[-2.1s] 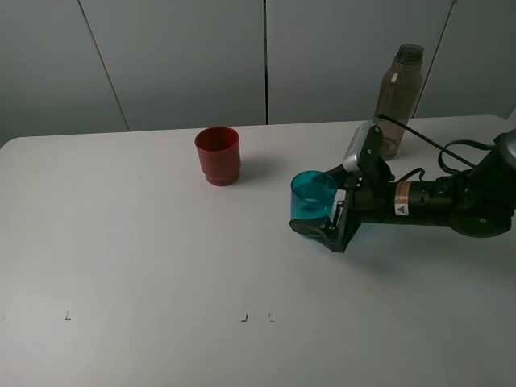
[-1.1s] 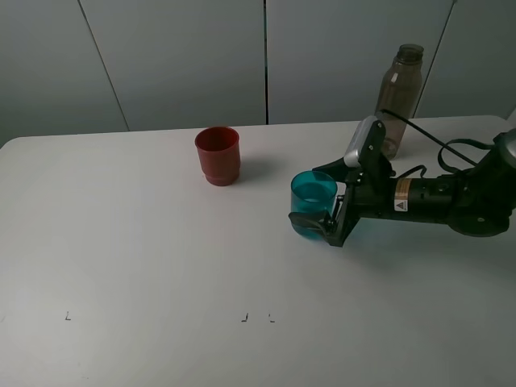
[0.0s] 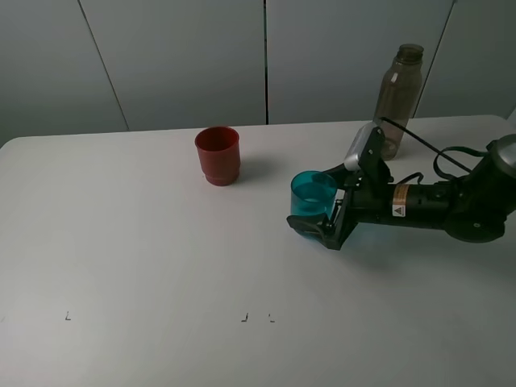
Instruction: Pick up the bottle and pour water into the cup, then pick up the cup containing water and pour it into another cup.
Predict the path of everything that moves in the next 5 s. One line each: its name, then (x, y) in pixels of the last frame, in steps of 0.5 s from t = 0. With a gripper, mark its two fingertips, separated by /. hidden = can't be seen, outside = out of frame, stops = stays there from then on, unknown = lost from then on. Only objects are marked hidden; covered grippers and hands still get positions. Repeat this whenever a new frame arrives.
teal translucent cup: (313, 203) (313, 203) (313, 203) (313, 203) (313, 203) (316, 192) (317, 171) (300, 136) (283, 101) (267, 78) (254, 76)
black robot gripper: (288, 219)/(311, 175) (285, 217)/(309, 175) (284, 213)/(306, 173) (284, 215)/(306, 174) (285, 214)/(305, 181) (288, 200)/(306, 175) (288, 177)/(307, 155) (272, 141)/(289, 124) (256, 105)/(271, 93) (241, 81)/(256, 72) (229, 79)/(244, 70)

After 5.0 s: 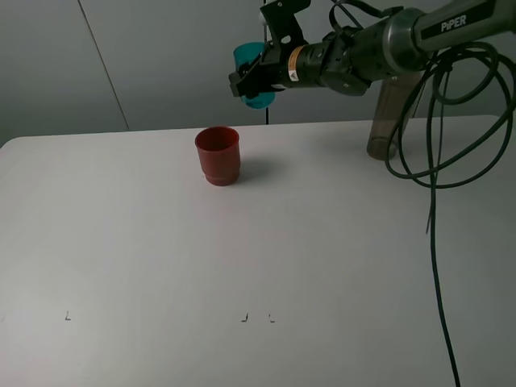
teal translucent cup: (255, 75) (247, 82) (246, 84) (245, 86) (244, 86) (243, 87) (242, 88) (241, 86) stops
black robot gripper: (230, 78)/(245, 69) (222, 89)/(238, 76) (223, 92)/(237, 78) (224, 96)/(236, 79) (223, 97)/(235, 79) (222, 99)/(234, 79) (222, 101)/(232, 79) (225, 103)/(231, 76) (227, 105)/(229, 72) (228, 105)/(229, 70) (231, 106)/(228, 68)

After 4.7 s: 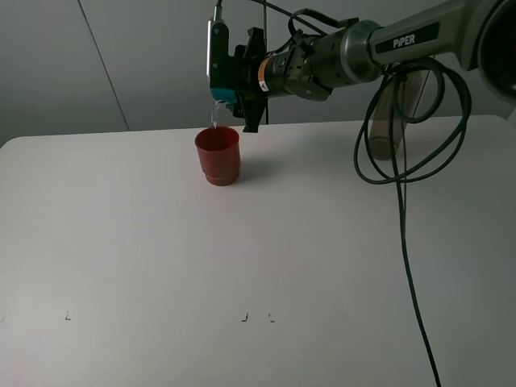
black robot gripper: (229, 106)/(228, 69) (231, 106)/(228, 67) (234, 106)/(227, 65) (237, 107)/(227, 64) (240, 107)/(225, 62) (244, 107)/(223, 61) (244, 106)/(221, 61) (247, 106)/(219, 62) (248, 106)/(218, 62) (245, 107)/(220, 61) (230, 96)/(225, 60)

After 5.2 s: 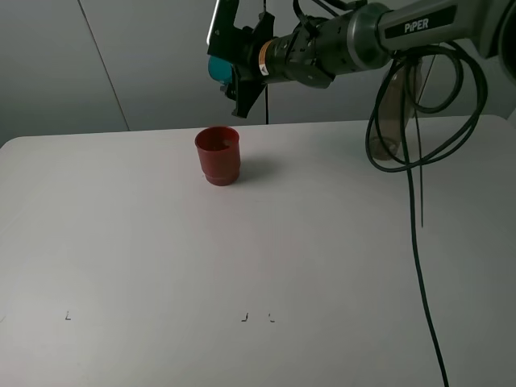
teal translucent cup: (237, 71) (263, 80) (309, 104) (341, 138) (358, 168) (357, 178) (357, 186) (356, 191) stops
black robot gripper: (222, 89)/(227, 60) (240, 91)/(253, 72) (280, 108)/(298, 96) (310, 137)/(332, 130) (327, 167)/(351, 159) (327, 176)/(350, 168) (327, 184)/(351, 177) (325, 189)/(350, 181) (323, 194)/(357, 176) (362, 201)/(396, 183) (456, 196)/(486, 182)

